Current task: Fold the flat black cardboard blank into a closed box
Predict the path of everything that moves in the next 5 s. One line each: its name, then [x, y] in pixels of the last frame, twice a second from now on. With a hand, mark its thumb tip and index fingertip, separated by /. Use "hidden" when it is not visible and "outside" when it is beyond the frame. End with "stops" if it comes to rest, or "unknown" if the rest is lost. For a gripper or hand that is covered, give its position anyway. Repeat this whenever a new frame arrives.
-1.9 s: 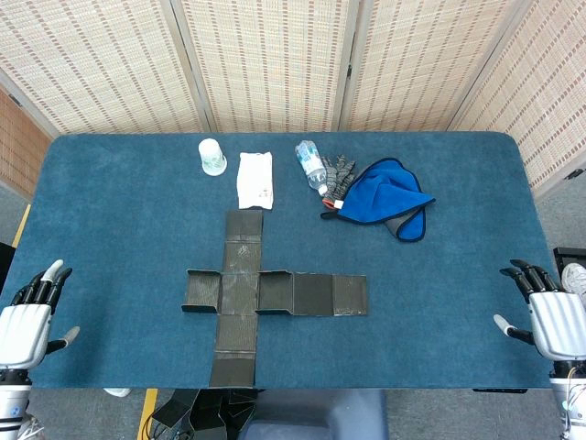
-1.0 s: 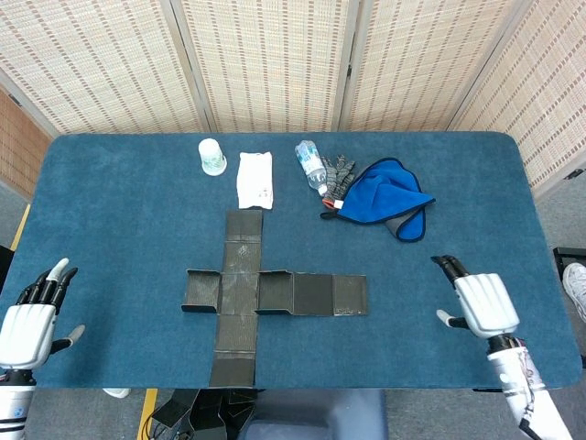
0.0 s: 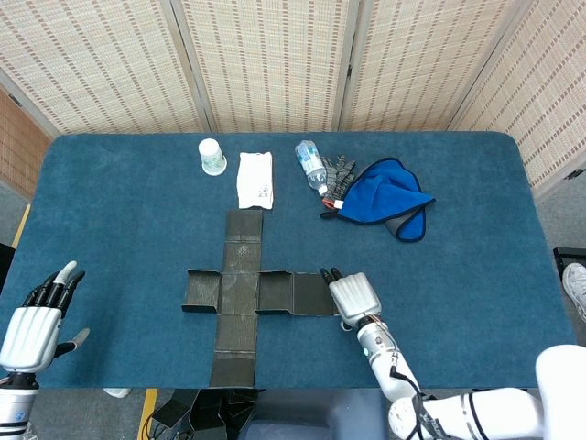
left robot hand: [88, 330]/[75, 262] [92, 328]/[80, 261] [92, 328]/[82, 260] [92, 327]/[81, 260] [91, 326]/[80, 259] [91, 326]/[80, 258] [92, 325]/[82, 258] [97, 318]/[88, 251] [135, 307]/[141, 245] [169, 299]/[187, 243] [186, 299]/[207, 245]
right robot hand: [342, 324]/[321, 269] [328, 316]/[310, 269] [316, 310]/[303, 270] [312, 307]/[299, 269] [309, 305]/[298, 269] [309, 304]/[298, 268] [309, 302]/[297, 267] [308, 299]/[296, 265] [313, 300]/[300, 260] [317, 301]/[303, 258] [319, 302]/[304, 258]

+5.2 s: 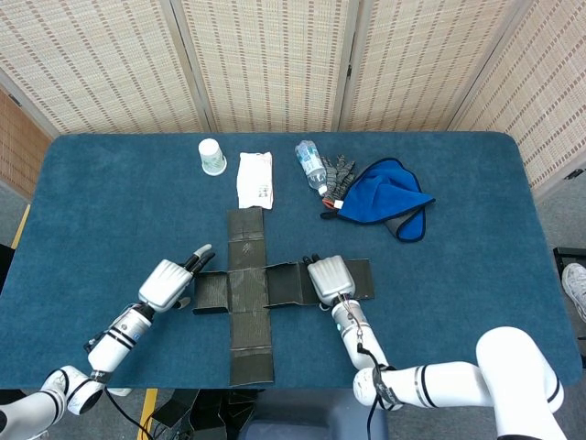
left robot hand: [190, 300]/[211, 246] [195, 300]/[215, 245] [201, 298]/[217, 241] [214, 300]/[226, 239] [228, 302]/[236, 239] [236, 311]/[244, 247] [239, 319]/[245, 256] [242, 324]/[248, 263] [245, 326]/[248, 269] [247, 324]/[245, 275] [243, 320]/[240, 274]
right robot hand: [320, 302]/[305, 258] [321, 302]/[307, 258] [321, 302]/[306, 258] [318, 301]/[300, 258] [313, 299]/[291, 258] [295, 293]/[272, 258] [284, 293]/[259, 260] [278, 294]/[254, 259] [278, 293]/[253, 259] [282, 288]/[257, 259] [288, 287]/[255, 248]

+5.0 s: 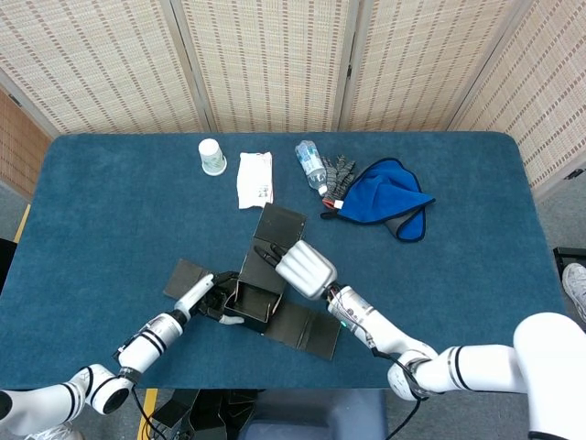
black cardboard box blank: [259, 288] [249, 269] [234, 246] [232, 240] [233, 244] [237, 256] [242, 271] [236, 274] [229, 274] [225, 274] [223, 275]
left robot hand: [243, 320]/[240, 274] [231, 305]/[224, 261] [214, 283]/[201, 244] [217, 275]/[202, 238] [220, 282]/[208, 243] [226, 297]/[220, 254] [233, 310]/[229, 264] [229, 316]/[225, 269] [222, 318]/[217, 270] [221, 321]/[215, 272] [220, 322]/[213, 273]
right robot hand: [288, 287]/[255, 248] [323, 279]/[289, 228] [344, 281]/[324, 228] [313, 285]/[294, 238] [294, 290]/[266, 241] [278, 292]/[250, 247] [269, 296]/[241, 259] [260, 304]/[231, 269] [256, 305]/[222, 272] [253, 304]/[218, 271] [249, 305]/[212, 275]

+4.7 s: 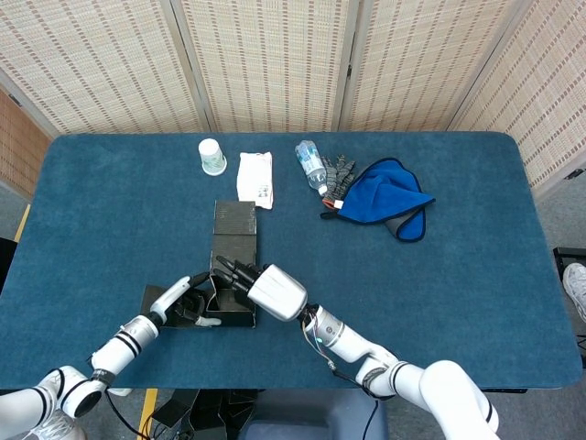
right robot hand: [250, 302]/[213, 271] [249, 307]/[211, 277] [249, 312]/[212, 288] [250, 312]/[222, 292] [251, 313]/[226, 294] [251, 314]/[230, 297] [251, 316]/[229, 301] [249, 316]/[229, 304] stops

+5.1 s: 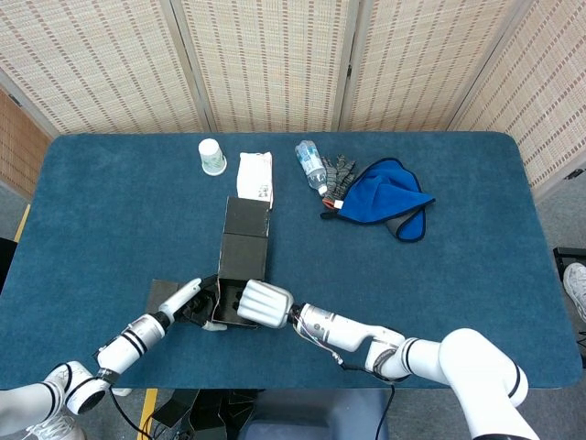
black cardboard box blank: [232, 273] [233, 272] [232, 272] [230, 272] [228, 272] [225, 273] [224, 273] [224, 273] [224, 265] [231, 252] [245, 238]
left robot hand: [226, 327]/[222, 275] [227, 327]/[222, 274] [225, 325]/[221, 271] [221, 326]/[219, 268] [213, 328]/[215, 264] [199, 321]/[203, 256] [180, 313]/[179, 245] [171, 310]/[168, 241] [162, 302]/[152, 234] [149, 289]/[127, 223] [145, 273]/[113, 211]
right robot hand: [252, 317]/[233, 305] [254, 316]/[222, 299] [268, 310]/[227, 282] [290, 313]/[268, 261] [300, 324]/[294, 259] [293, 335]/[287, 272] [273, 333]/[270, 274] [251, 330]/[259, 274] [241, 322]/[255, 269] [244, 305]/[263, 257] [261, 285]/[285, 245]

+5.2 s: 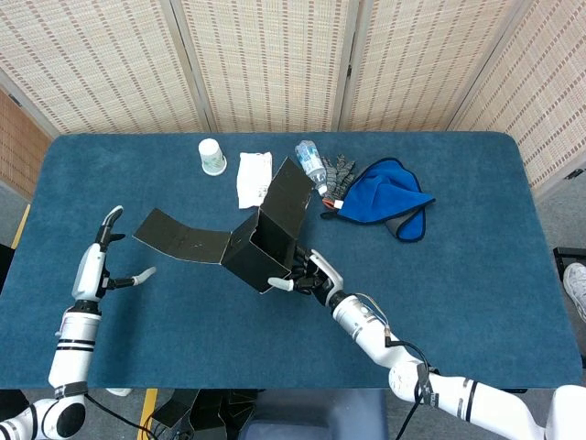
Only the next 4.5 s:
black cardboard box blank: [251, 236] [246, 244] [244, 255] [245, 258] [245, 258] [248, 255] [252, 253] stops
left robot hand: [155, 269]/[121, 207] [180, 267]/[153, 196] [192, 259]/[161, 190] [200, 264]/[183, 193] [199, 277]/[204, 208] [209, 282]/[222, 215] [219, 275]/[226, 206] [214, 274]/[224, 206] [217, 283]/[236, 218] [222, 289]/[248, 233]
right robot hand: [269, 280]/[293, 246] [261, 292]/[284, 255] [256, 306]/[276, 263] [254, 311]/[272, 265] [257, 312]/[273, 265] [260, 311]/[275, 263] [261, 309]/[277, 262] stops

